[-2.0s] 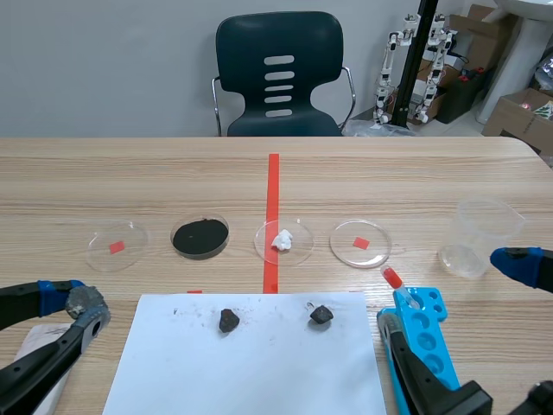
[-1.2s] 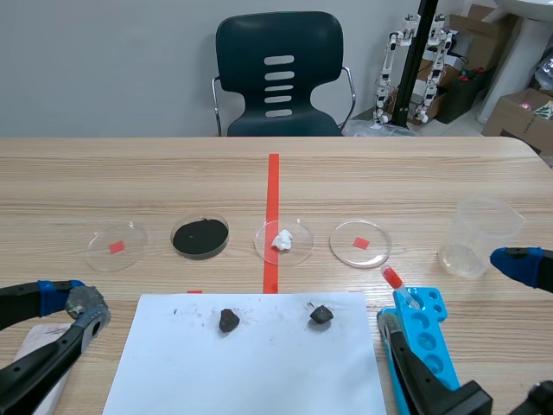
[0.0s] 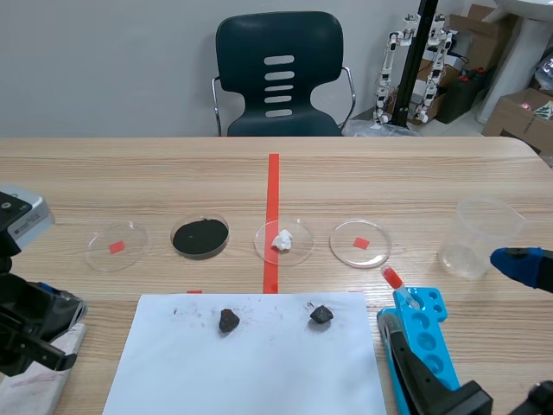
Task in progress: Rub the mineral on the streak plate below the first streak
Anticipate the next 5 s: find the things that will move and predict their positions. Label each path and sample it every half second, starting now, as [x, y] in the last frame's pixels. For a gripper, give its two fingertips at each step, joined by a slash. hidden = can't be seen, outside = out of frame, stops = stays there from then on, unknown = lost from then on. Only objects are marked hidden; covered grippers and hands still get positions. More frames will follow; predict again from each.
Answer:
robot's left gripper: [63, 303]/[74, 307] [42, 344]/[54, 345] [13, 371]/[28, 370] [5, 395]/[20, 393] [16, 384]/[30, 382] [11, 388]/[26, 386] outside/[3, 386] [26, 383]/[40, 381] outside/[10, 387] [25, 387]/[39, 385] outside/[9, 388]

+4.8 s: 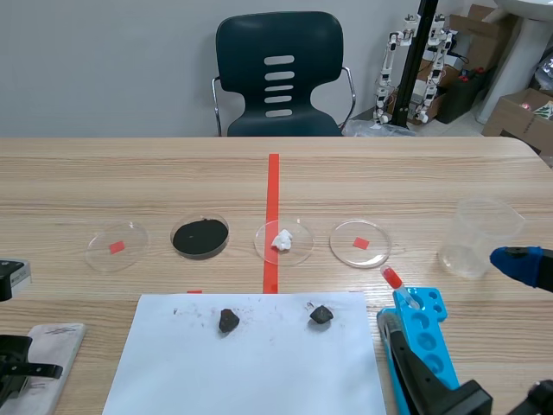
gray mineral rock: hidden hidden hidden hidden hidden [62, 228] [96, 240] [76, 286] stops
robot's left gripper: outside/[10, 387] [28, 386]/[42, 384] outside/[3, 389] [33, 385]/[46, 384] [39, 295]/[52, 296] [62, 228]/[73, 231] [90, 229]/[101, 236] [74, 285]/[85, 295] stops

